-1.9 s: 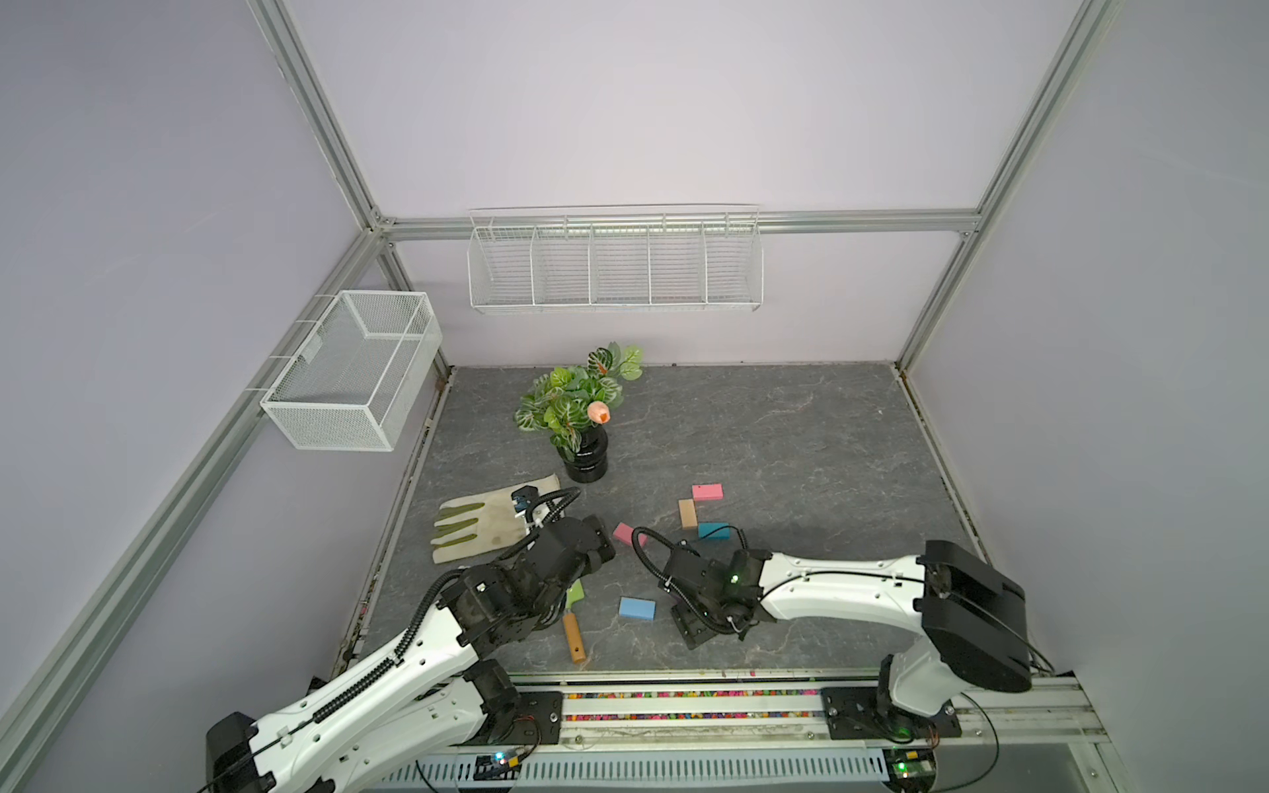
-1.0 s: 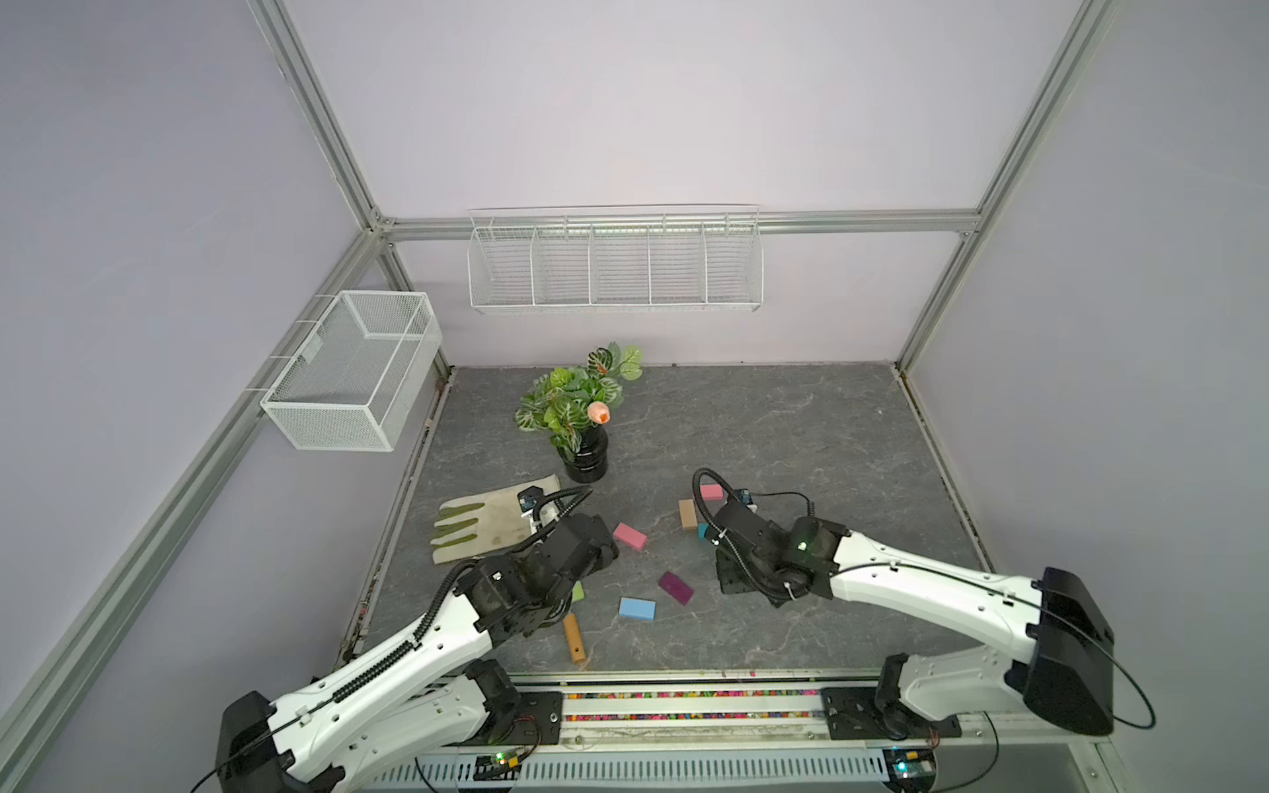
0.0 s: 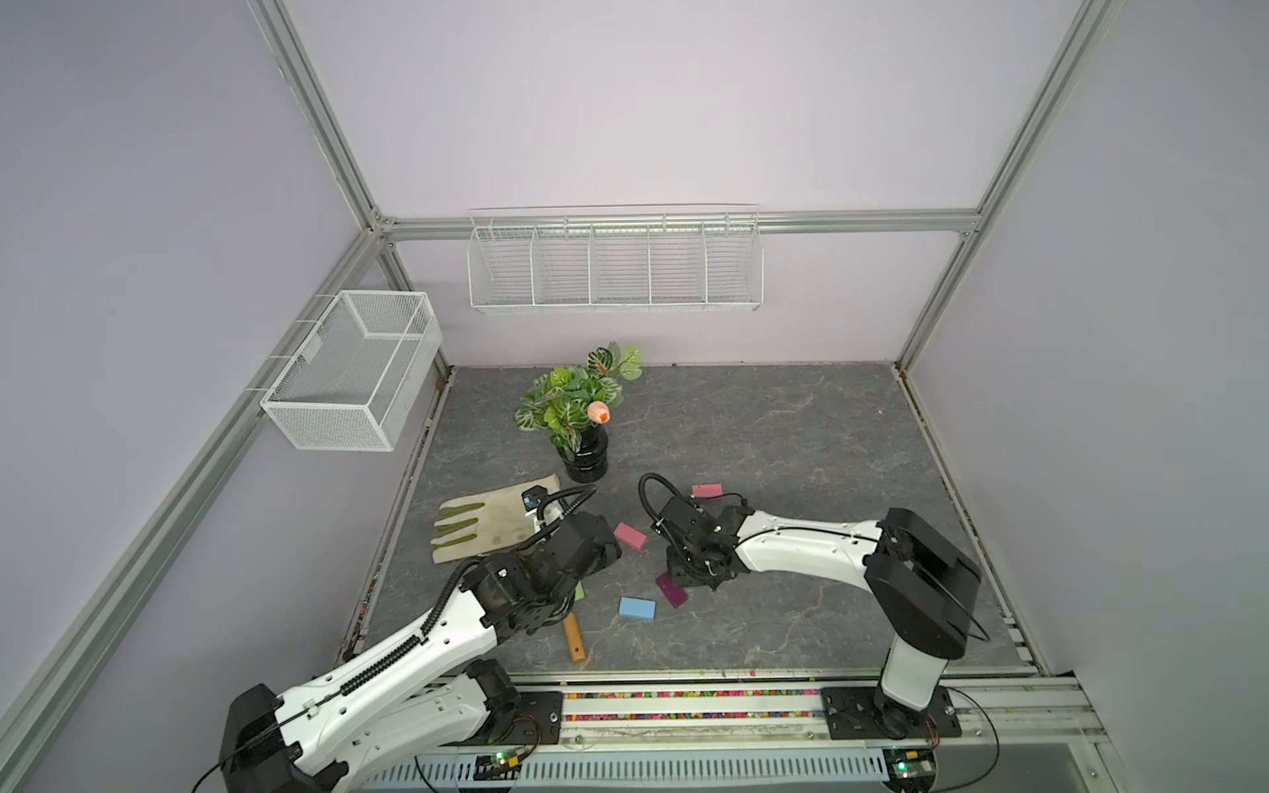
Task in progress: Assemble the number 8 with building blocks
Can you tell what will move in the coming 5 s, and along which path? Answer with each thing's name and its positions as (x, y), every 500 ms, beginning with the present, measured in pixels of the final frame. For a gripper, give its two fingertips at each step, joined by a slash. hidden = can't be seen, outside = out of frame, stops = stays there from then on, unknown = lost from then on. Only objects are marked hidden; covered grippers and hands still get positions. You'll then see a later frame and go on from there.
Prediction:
robot's right gripper: (677, 570)/(691, 569) (682, 565)/(696, 564) (685, 562)/(699, 561) (684, 561)/(698, 561) (684, 560)/(698, 560) (684, 558)/(698, 558) (683, 557)/(700, 556) (681, 554)/(703, 554) (690, 544)/(720, 543) (721, 547)/(723, 547) (715, 549)/(716, 549)

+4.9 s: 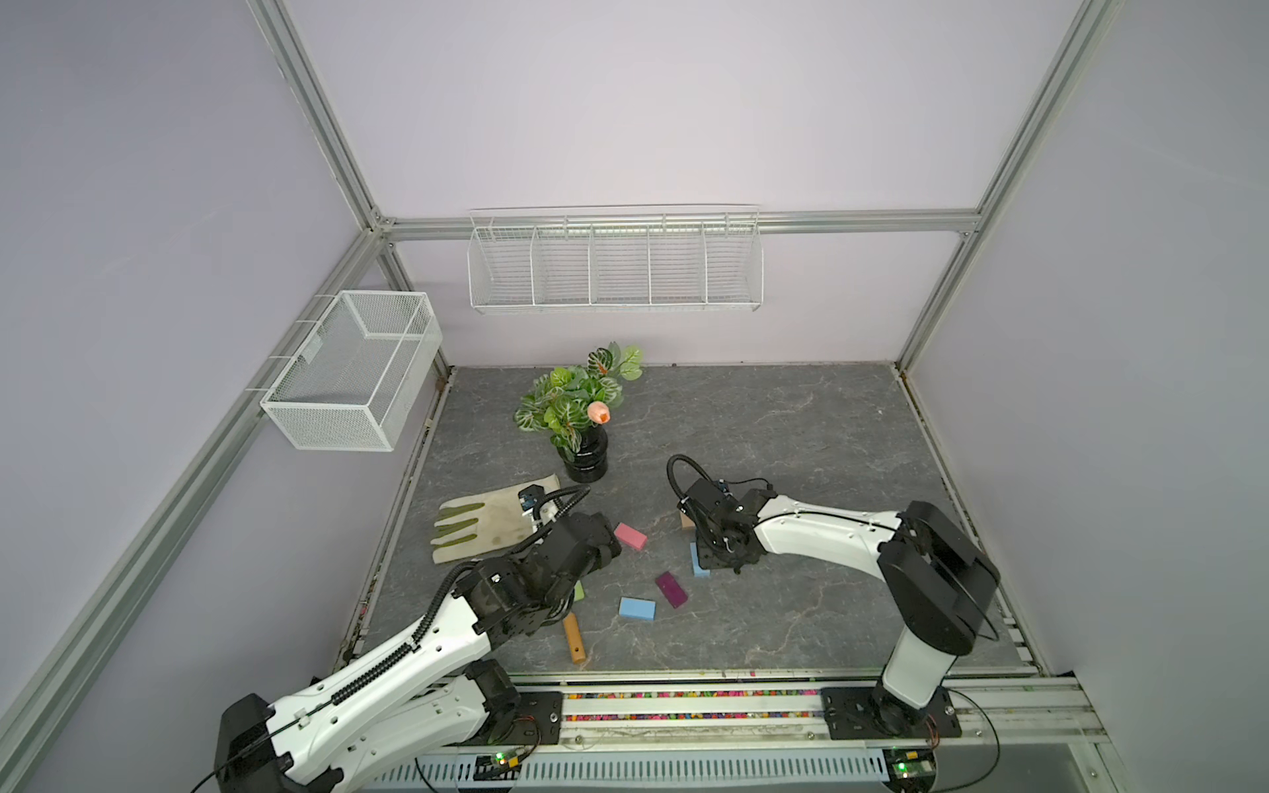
robot's right gripper: (717, 551)/(718, 550) (707, 551)/(709, 551) (702, 548)/(703, 548) (707, 524)/(724, 524) (733, 546)/(745, 545) (708, 579)/(710, 579) (688, 580)/(689, 579) (666, 580)/(692, 571) (655, 595)/(682, 583) (659, 590)/(666, 587) (723, 501)/(737, 500)

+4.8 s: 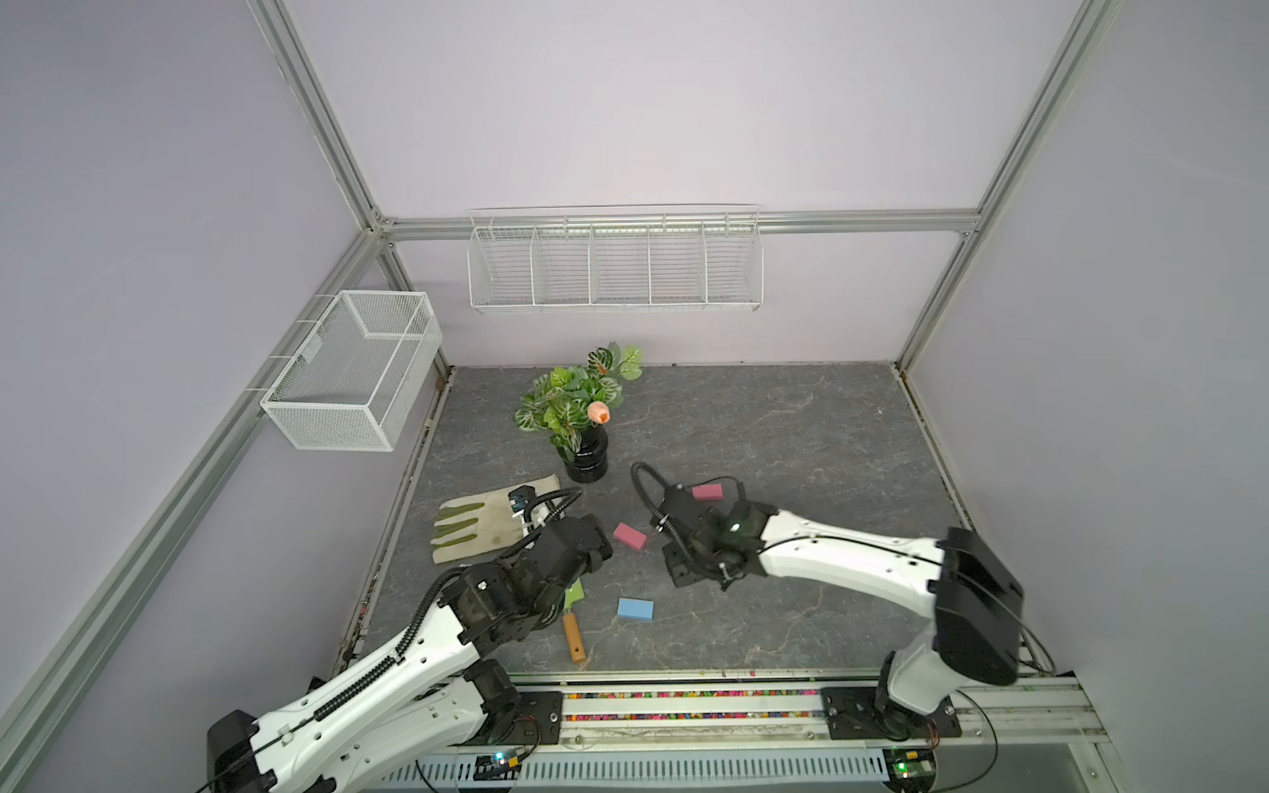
robot's left gripper: (548, 546)/(599, 522) (572, 542)/(623, 521) stops
robot's right gripper: (676, 559)/(688, 555) (750, 502)/(763, 502) (741, 515)/(753, 514) (733, 511)/(751, 510) (745, 499)/(759, 499) (744, 504)/(758, 505) (737, 506)/(746, 507) (734, 505)/(743, 506) (732, 504)/(740, 504) (731, 504)/(742, 504) (736, 480)/(738, 480)

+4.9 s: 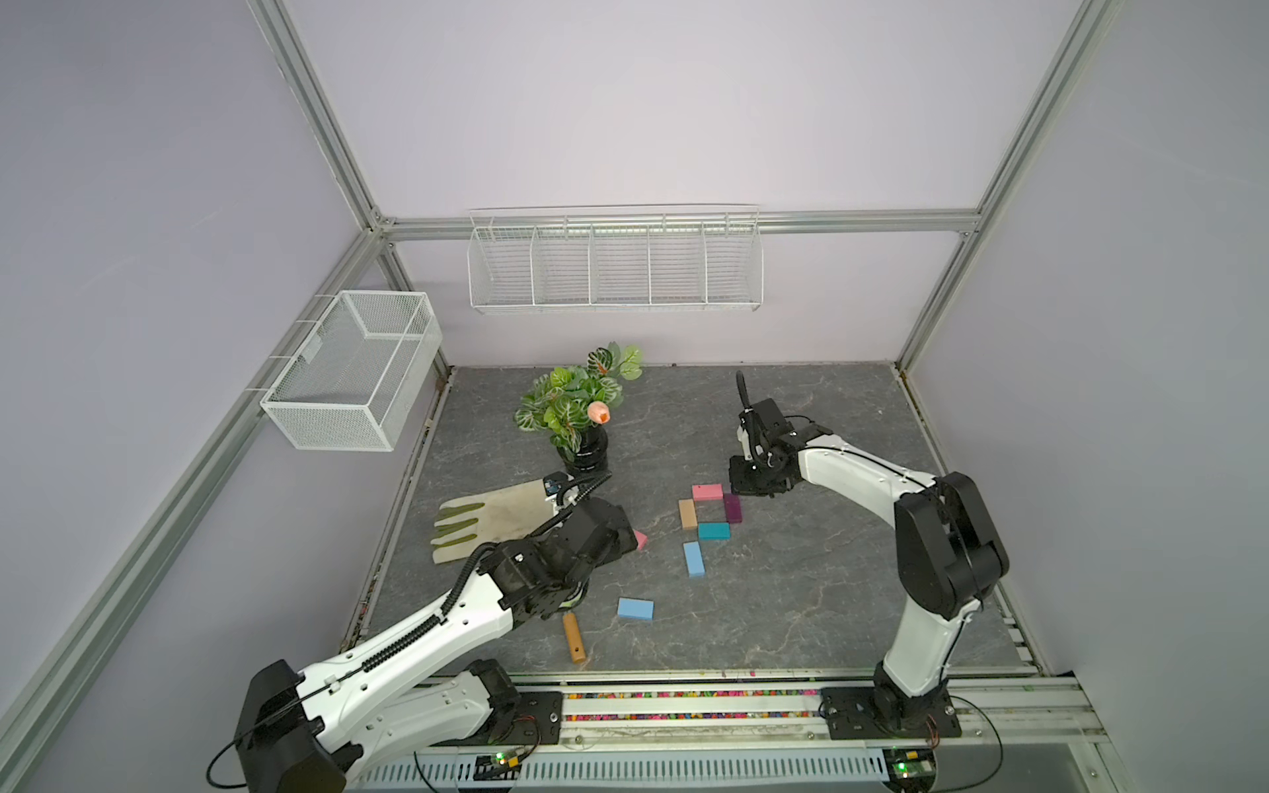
pink block: (631, 535) (631, 535) (631, 535) (631, 535) (631, 535) (631, 535) (631, 535) hidden hidden (666, 533) hidden
robot's left gripper: (574, 538)/(625, 518) (573, 537)/(624, 518) (573, 537)/(624, 518) (572, 537)/(624, 518) (543, 538)/(592, 512) (506, 567)/(554, 531) (509, 570)/(556, 534) (515, 567)/(562, 531) (516, 566)/(562, 530) (522, 564)/(569, 530) (560, 560)/(611, 536)
robot's right gripper: (737, 483)/(738, 483) (741, 485)/(742, 485) (739, 490)/(740, 490) (738, 490)/(740, 490) (729, 467)/(756, 465) (680, 534)/(710, 518) (645, 548)/(670, 524) (624, 552)/(645, 526) (627, 545)/(635, 534) (655, 561)/(664, 550) (720, 564)/(735, 561)

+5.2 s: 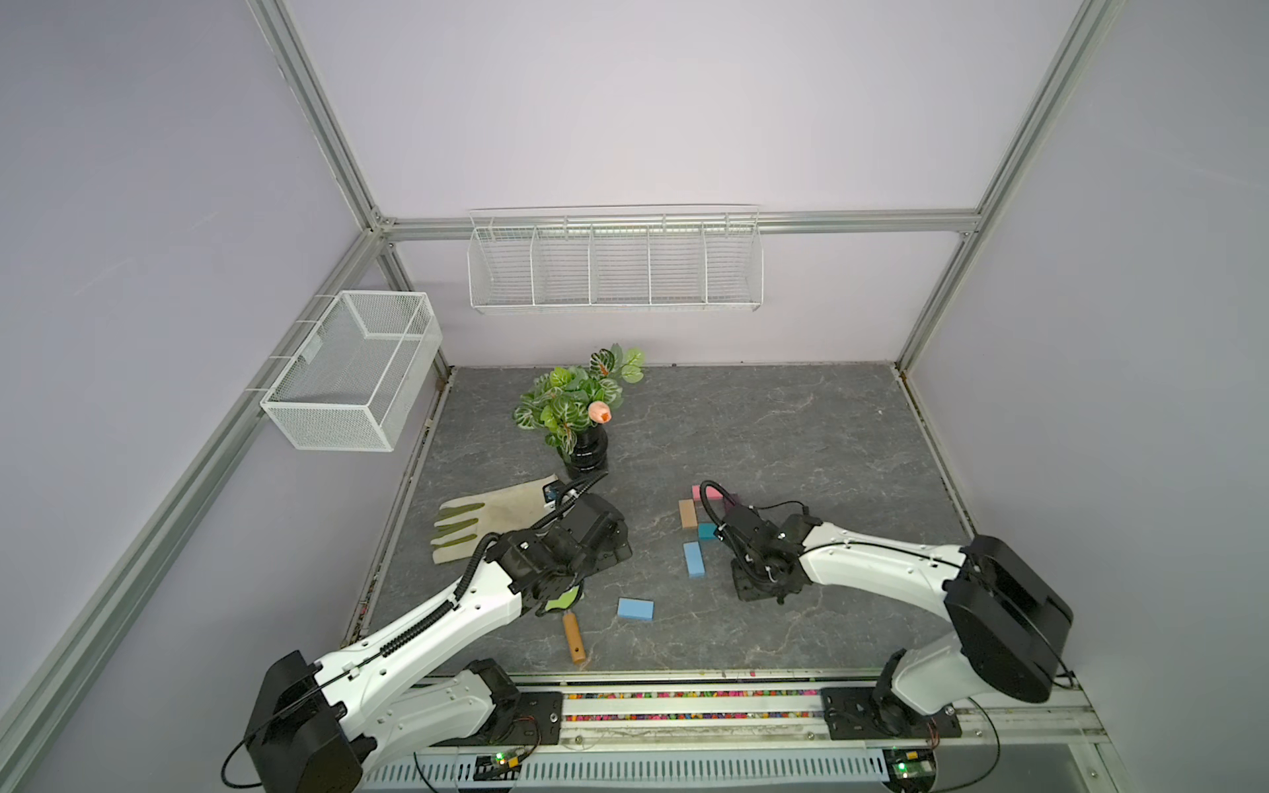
robot's left gripper: (568, 557)/(619, 536) (576, 555)/(628, 535) (577, 555)/(628, 535) (578, 555)/(629, 536) (578, 555)/(629, 536) (578, 555)/(629, 536) (578, 555)/(629, 536) (556, 547)/(607, 523) (532, 548)/(582, 521) (523, 554)/(574, 526) (523, 556)/(574, 528)
robot's right gripper: (747, 581)/(761, 579) (749, 569)/(763, 568) (734, 557)/(748, 555) (737, 554)/(751, 552) (737, 552)/(751, 550) (734, 554)/(753, 551) (734, 554)/(761, 550) (715, 568)/(747, 556) (629, 610)/(664, 595) (606, 599)/(649, 594) (607, 599)/(650, 599)

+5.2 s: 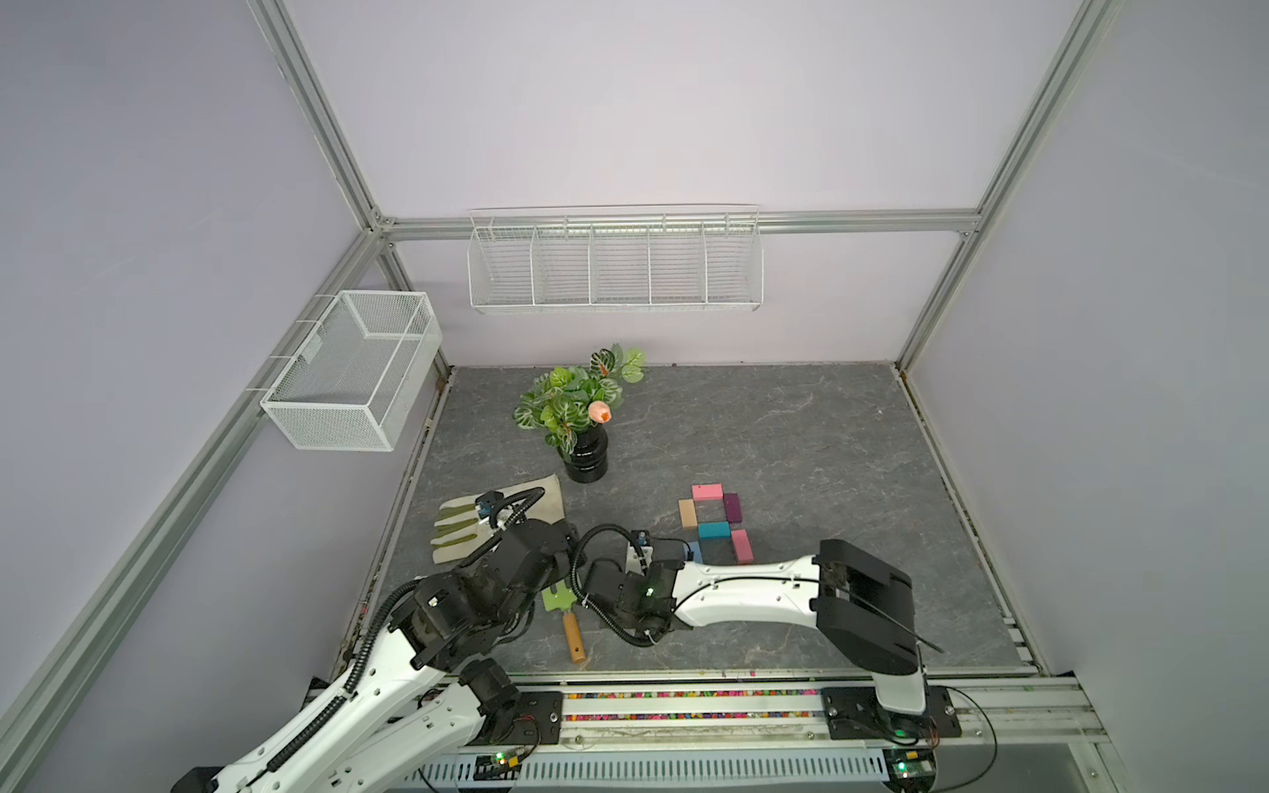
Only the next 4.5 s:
robot's left gripper: (523, 556)/(575, 529) (525, 557)/(576, 530) (515, 554)/(567, 526) (496, 539)/(547, 508) (502, 539)/(553, 508) (503, 538)/(555, 508) (503, 538)/(554, 509) (505, 538)/(556, 509) (545, 544)/(598, 520) (556, 543)/(608, 519)
robot's right gripper: (607, 600)/(649, 601) (614, 599)/(643, 601) (620, 603)/(668, 596) (614, 604)/(661, 597) (625, 615)/(672, 601) (604, 616)/(652, 605) (603, 614)/(649, 607) (616, 611)/(648, 606) (704, 585)/(737, 580) (724, 602)/(755, 597)

